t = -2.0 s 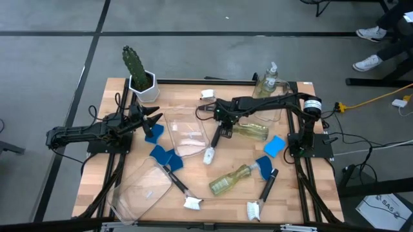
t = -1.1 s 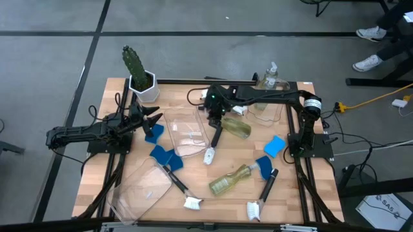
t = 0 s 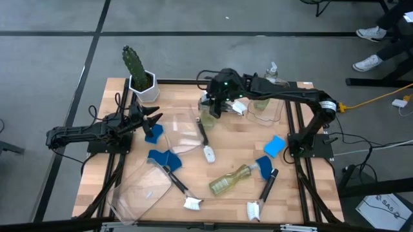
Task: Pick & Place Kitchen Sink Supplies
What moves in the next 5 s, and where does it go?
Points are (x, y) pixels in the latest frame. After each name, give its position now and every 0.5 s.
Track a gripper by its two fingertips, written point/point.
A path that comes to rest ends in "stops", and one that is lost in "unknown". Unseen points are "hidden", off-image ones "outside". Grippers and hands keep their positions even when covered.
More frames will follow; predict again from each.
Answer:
yellow soap pump bottle: (206, 111) (208, 106) (215, 100) (235, 93) (264, 92) (278, 93) (284, 90) (277, 92) stops
robot's right gripper: (202, 102)/(203, 98) (204, 96)/(205, 92) (210, 91)/(211, 86) (236, 78)/(238, 73) (270, 77)/(273, 73) (285, 82)/(290, 79) (285, 75)/(290, 73) (280, 78)/(285, 76) (278, 77)/(287, 76) (275, 76)/(288, 72) (277, 67)/(291, 62)

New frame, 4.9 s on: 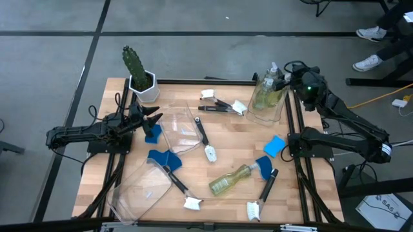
yellow soap pump bottle: (231, 180) (231, 180) (231, 180) (231, 180) (231, 180) (231, 180) (232, 180) (234, 178) (237, 165) (235, 153) (223, 140)
robot's right gripper: (278, 68)/(292, 64) (266, 72)/(277, 64) (243, 97)/(251, 83) (238, 150)/(238, 132) (250, 173)/(253, 158) (259, 172)/(252, 159) (255, 172)/(250, 160) (256, 168)/(254, 162) (256, 159)/(255, 156) (258, 139)/(256, 136) (253, 136)/(253, 133)

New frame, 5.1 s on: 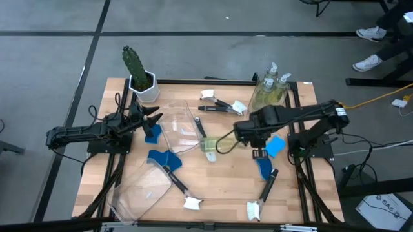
yellow soap pump bottle: (223, 143) (228, 165) (241, 173) (247, 175) (253, 177) (259, 179) (261, 177) (260, 178) (256, 180) (254, 179) (253, 177)
robot's right gripper: (254, 143)/(254, 140) (256, 166)/(257, 164) (266, 173)/(267, 171) (272, 181)/(275, 180) (275, 184)/(279, 183) (272, 180)/(275, 179) (270, 179)/(274, 178) (266, 181)/(269, 180) (258, 184)/(261, 184) (254, 181)/(260, 180) (249, 177)/(259, 176)

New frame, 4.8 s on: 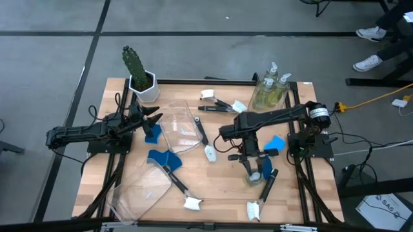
robot's right gripper: (251, 178)/(259, 177) (248, 177)/(260, 175) (247, 177)/(260, 175) (244, 172)/(257, 171) (245, 171)/(257, 170) (245, 171)/(257, 170) (244, 171)/(257, 170) (245, 171)/(257, 169) (246, 163)/(258, 162) (250, 168)/(261, 165) (243, 143)/(252, 137)

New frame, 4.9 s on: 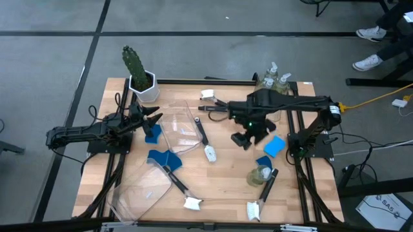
yellow soap pump bottle: (259, 176) (259, 176) (259, 176) (259, 176) (259, 176) (257, 174) (255, 173) (254, 176) (252, 178) (251, 157) (252, 122)
robot's right gripper: (246, 151)/(256, 146) (233, 118)/(242, 111) (250, 136)/(256, 123) (278, 166)/(277, 150) (276, 181)/(276, 166) (263, 178)/(265, 165) (257, 171)/(260, 159) (252, 170)/(253, 165) (249, 173)/(250, 167) (253, 156)/(254, 150) (253, 112)/(257, 107)

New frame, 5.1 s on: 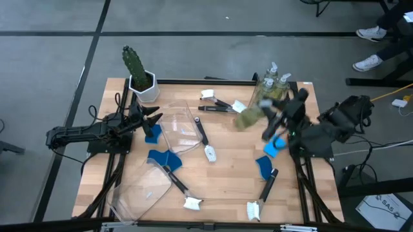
yellow soap pump bottle: (252, 115) (269, 96) (274, 100) (272, 104) (268, 106) (264, 106) stops
robot's right gripper: (258, 101)/(263, 97) (282, 77)/(287, 74) (282, 78)/(287, 77) (273, 87)/(278, 87) (269, 91)/(275, 90) (266, 95)/(278, 91) (261, 102)/(272, 95) (264, 108)/(272, 98) (253, 101)/(261, 92) (222, 116)/(229, 104) (215, 121)/(217, 108)

